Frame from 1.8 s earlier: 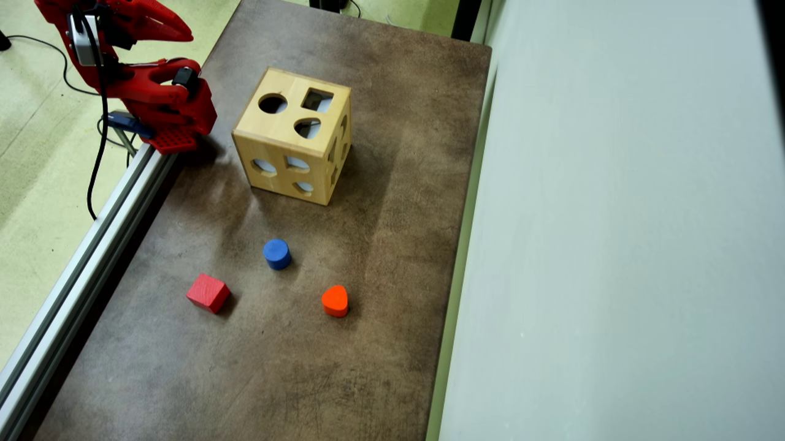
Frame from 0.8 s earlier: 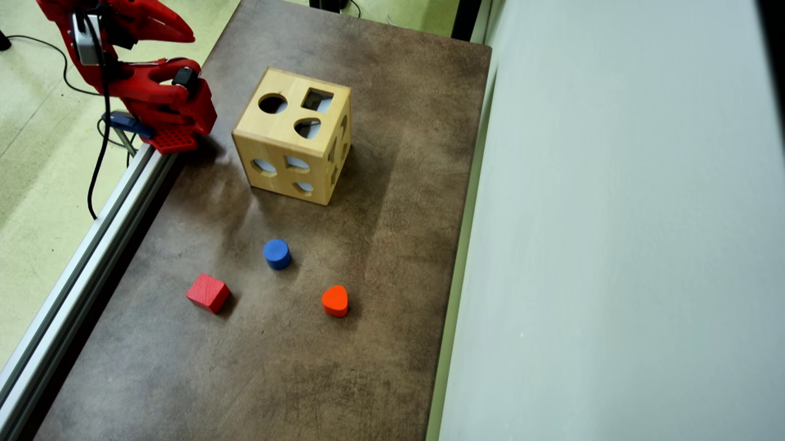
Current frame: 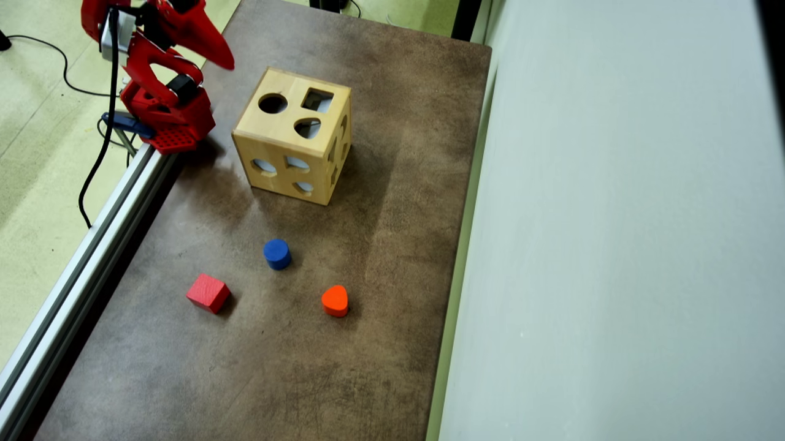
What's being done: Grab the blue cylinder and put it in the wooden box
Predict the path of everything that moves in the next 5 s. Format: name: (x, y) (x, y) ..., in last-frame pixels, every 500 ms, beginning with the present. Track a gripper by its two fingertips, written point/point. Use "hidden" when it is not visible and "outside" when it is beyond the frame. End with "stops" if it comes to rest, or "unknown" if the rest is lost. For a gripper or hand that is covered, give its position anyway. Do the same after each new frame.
gripper: (240, 73)/(240, 73) (257, 140)/(256, 140) (260, 186)/(259, 185) (264, 198)/(263, 197) (268, 209)/(268, 208) (277, 224)/(273, 219) (264, 239)/(258, 232) (261, 241)/(248, 223) (261, 241)/(246, 221) (260, 241)/(246, 220) (266, 250)/(252, 230)

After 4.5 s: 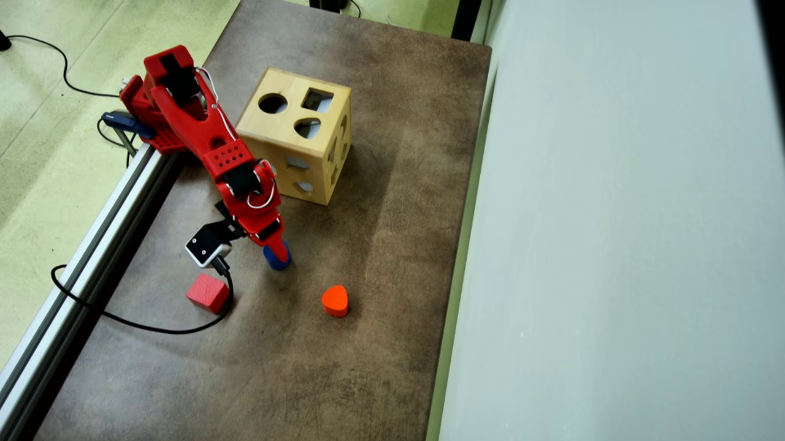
blue cylinder: (277, 254) (277, 254) (277, 255) (278, 255) (278, 256) (272, 257) (263, 258) (258, 260) stops
gripper: (260, 241)/(246, 220) (266, 250)/(252, 230) (274, 249)/(258, 230) (272, 249)/(257, 229) (272, 249)/(257, 229) (272, 249)/(261, 235) (265, 253)/(255, 239) (265, 253)/(260, 244) (265, 253)/(253, 235) (252, 259)/(242, 240) (246, 262)/(236, 242)

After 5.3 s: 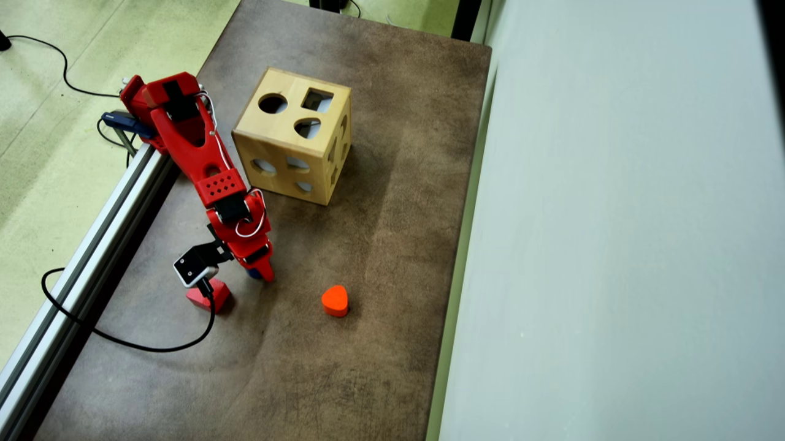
blue cylinder: (258, 265) (258, 265) (258, 265) (258, 264) (257, 261) (257, 249) (255, 220) (264, 178) (276, 134) (284, 96) (269, 95)
gripper: (250, 260)/(240, 241) (250, 260)/(240, 241) (249, 260)/(239, 241) (249, 260)/(239, 241) (247, 261)/(240, 247) (249, 254)/(241, 240) (245, 224)/(236, 210) (256, 177)/(244, 166) (283, 131)/(266, 126) (279, 102)/(261, 100) (265, 101)/(247, 98)

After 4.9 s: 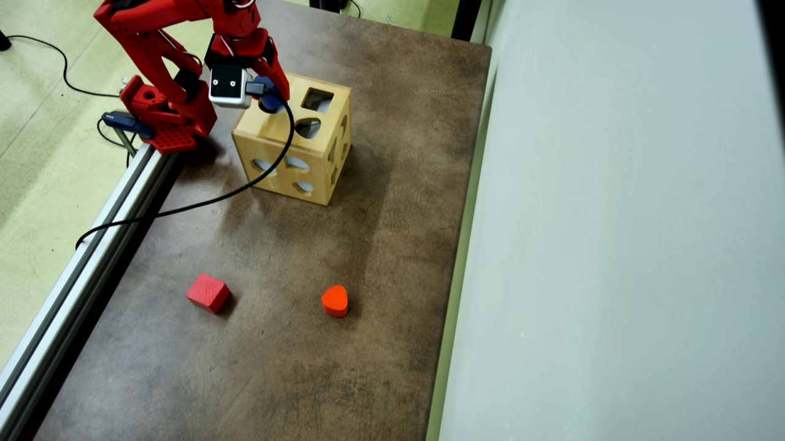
gripper: (266, 101)/(248, 98) (265, 97)/(246, 95) (265, 100)/(247, 97) (265, 100)/(241, 96) (266, 97)/(242, 94) (264, 88)/(246, 88) (248, 103)/(233, 101) (243, 112)/(228, 108) (254, 113)/(237, 109) (262, 102)/(246, 101) (262, 103)/(246, 101)

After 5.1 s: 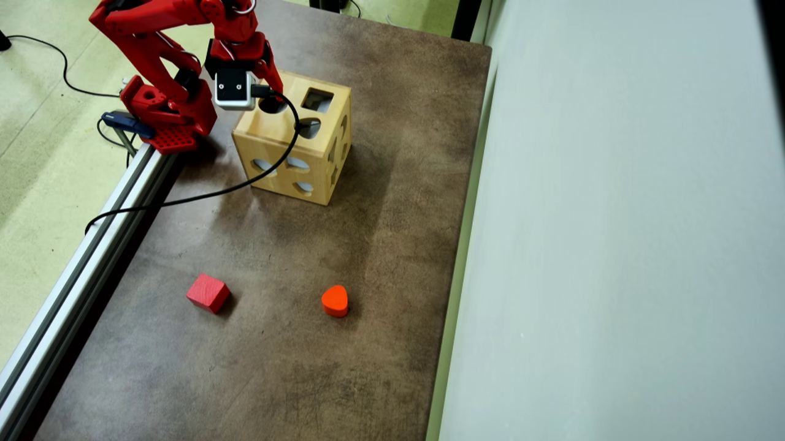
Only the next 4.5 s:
gripper: (262, 101)/(246, 100) (260, 94)/(259, 94) (246, 76)/(245, 76) (225, 45)/(224, 46) (203, 40)/(203, 41) stops

